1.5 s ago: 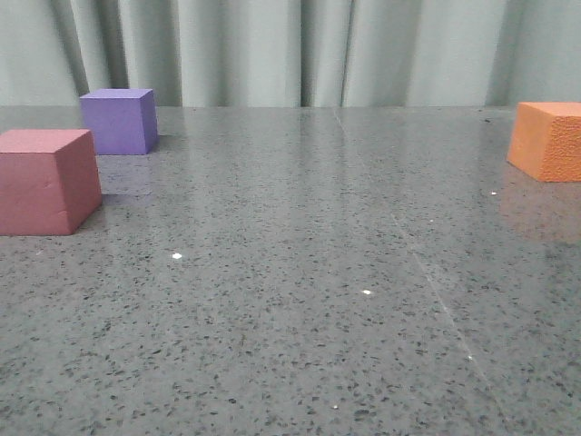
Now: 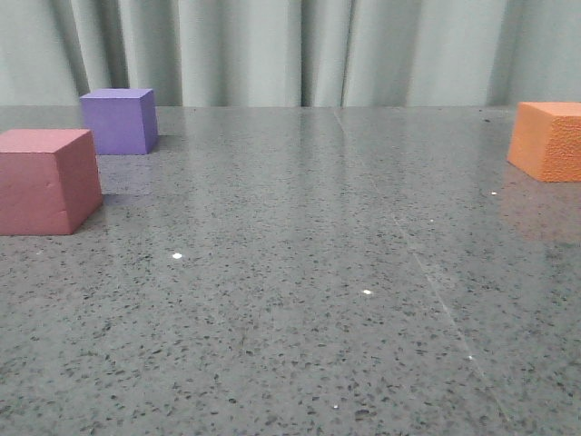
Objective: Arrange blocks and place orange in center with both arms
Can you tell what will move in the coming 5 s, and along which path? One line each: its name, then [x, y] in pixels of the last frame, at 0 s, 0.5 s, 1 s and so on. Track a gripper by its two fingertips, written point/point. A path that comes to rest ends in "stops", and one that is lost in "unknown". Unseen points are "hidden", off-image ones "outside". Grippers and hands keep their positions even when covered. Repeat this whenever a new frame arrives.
orange foam block: [560, 142] [560, 142] [560, 142] [560, 142] [560, 142] [560, 141] [558, 138] [423, 80] [314, 115] [279, 131] [262, 138]
robot's right gripper: outside outside outside outside [559, 77]/outside [534, 119]/outside [534, 131]/outside [405, 36]/[454, 46] [294, 105]/[344, 106] [247, 126]/[297, 129] [230, 128]/[296, 131]

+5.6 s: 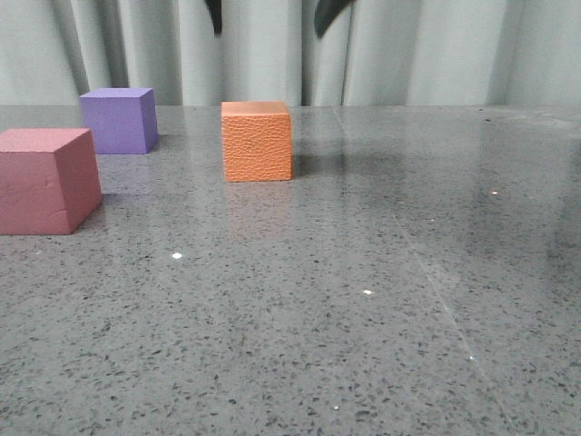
robot's right gripper: [237, 25]/[311, 29] outside outside outside outside outside outside outside outside stops

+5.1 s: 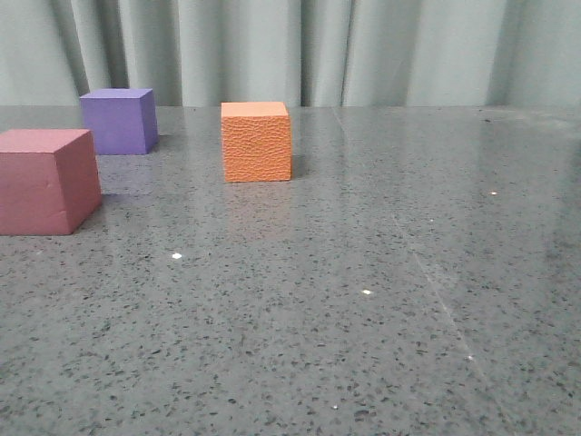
robot's left gripper: outside outside outside outside outside outside outside [219, 20]/[291, 15] [224, 26]/[295, 23] [216, 85]/[286, 83] [220, 126]/[289, 124]

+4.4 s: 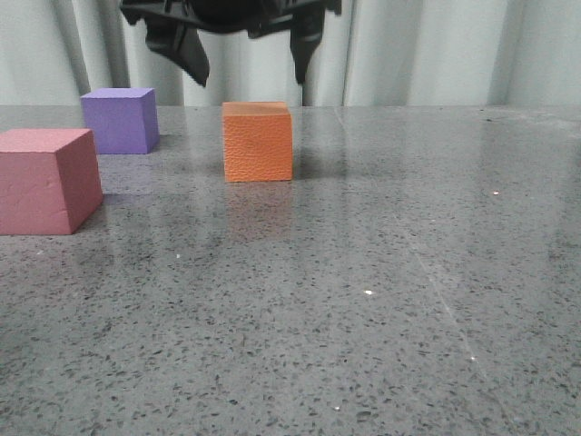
orange foam block: [257, 141] [254, 140] [251, 128] [225, 74] [128, 56] [93, 90] [78, 114] [88, 142] stops
robot's left gripper: [219, 68]/[289, 64] [219, 118]/[287, 115] [237, 129]/[280, 127] [224, 47]/[265, 46] [99, 42]/[141, 43] [75, 83]/[115, 83] [66, 104]/[106, 103] [77, 128]/[115, 128] [68, 127]/[131, 126] [26, 39]/[97, 35] outside

